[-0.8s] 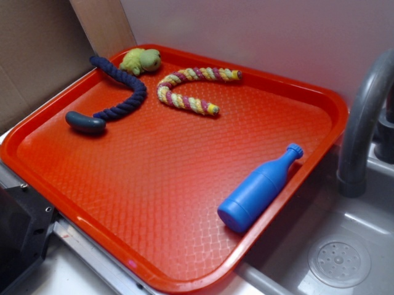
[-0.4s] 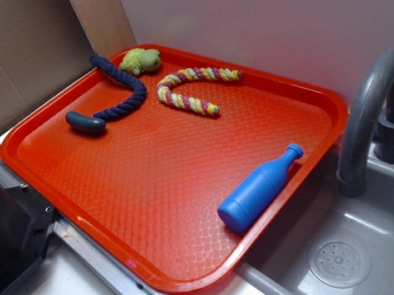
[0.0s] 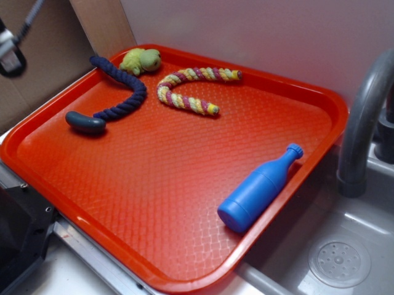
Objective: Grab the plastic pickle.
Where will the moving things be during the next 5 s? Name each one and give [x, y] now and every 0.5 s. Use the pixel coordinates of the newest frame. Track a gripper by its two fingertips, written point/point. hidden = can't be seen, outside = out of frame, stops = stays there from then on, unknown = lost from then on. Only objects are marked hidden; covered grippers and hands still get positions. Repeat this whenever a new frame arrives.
dark green plastic pickle: [86, 123] [87, 124] [88, 125] [90, 124] [94, 122] [94, 122] [94, 122] [94, 122] [93, 120] [84, 117] [70, 100]
robot's right gripper: [7, 47]/[24, 60] [54, 88]/[66, 107] [72, 108]/[85, 134] [74, 110]/[87, 132] [51, 76]/[64, 97] [42, 56]/[52, 77] [76, 61]/[76, 88] [91, 95]/[87, 124] [105, 106]/[103, 134] [104, 107]/[104, 125] [89, 87]/[89, 104]

